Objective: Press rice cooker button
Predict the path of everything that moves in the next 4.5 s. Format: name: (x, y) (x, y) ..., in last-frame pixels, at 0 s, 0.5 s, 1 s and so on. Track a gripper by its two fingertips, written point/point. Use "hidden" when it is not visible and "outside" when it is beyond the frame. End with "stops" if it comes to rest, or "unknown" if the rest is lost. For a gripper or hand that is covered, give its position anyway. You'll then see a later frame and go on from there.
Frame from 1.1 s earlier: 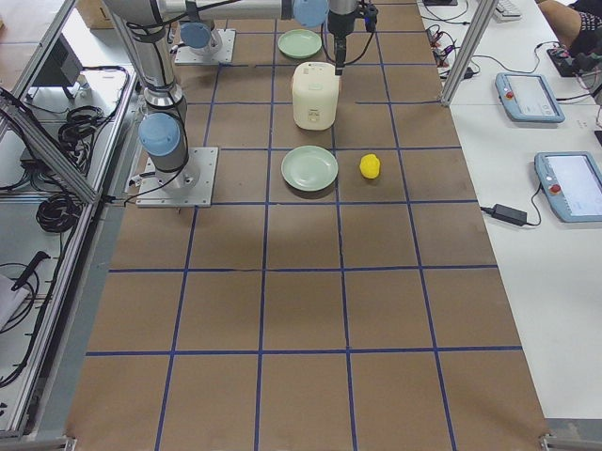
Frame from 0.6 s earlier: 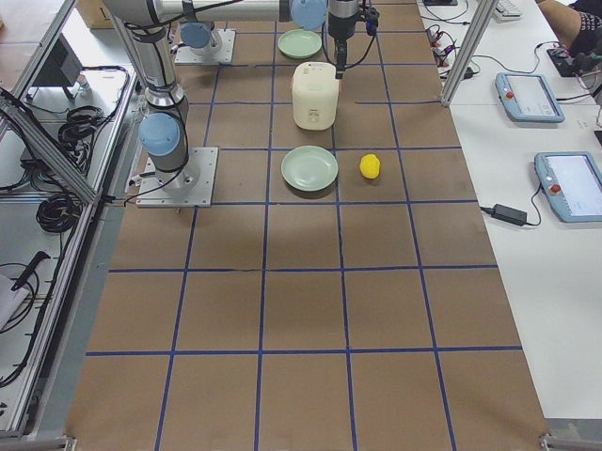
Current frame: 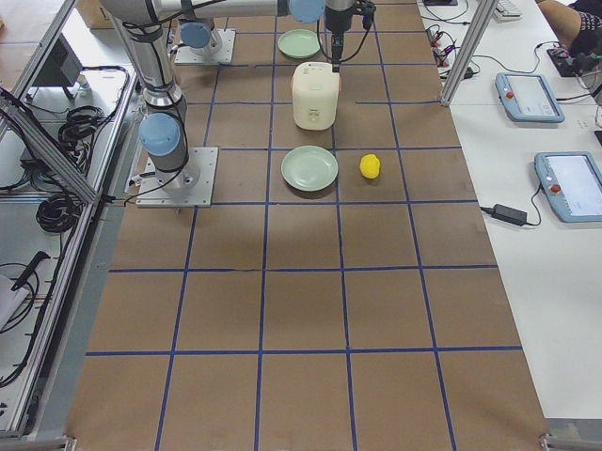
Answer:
cream rice cooker lid: (315, 78) (315, 78) (315, 78) (315, 78) (315, 78) (315, 78) (315, 78) (315, 67) (315, 55) (315, 44)
robot gripper: (335, 71)/(338, 71) (322, 73)/(325, 73) (314, 75)/(317, 75) (314, 77)/(317, 77) (316, 81)/(319, 81) (319, 86)/(322, 86) (317, 89)/(320, 89) (324, 84)/(327, 84) (332, 78)/(335, 78) (340, 72)/(342, 72)

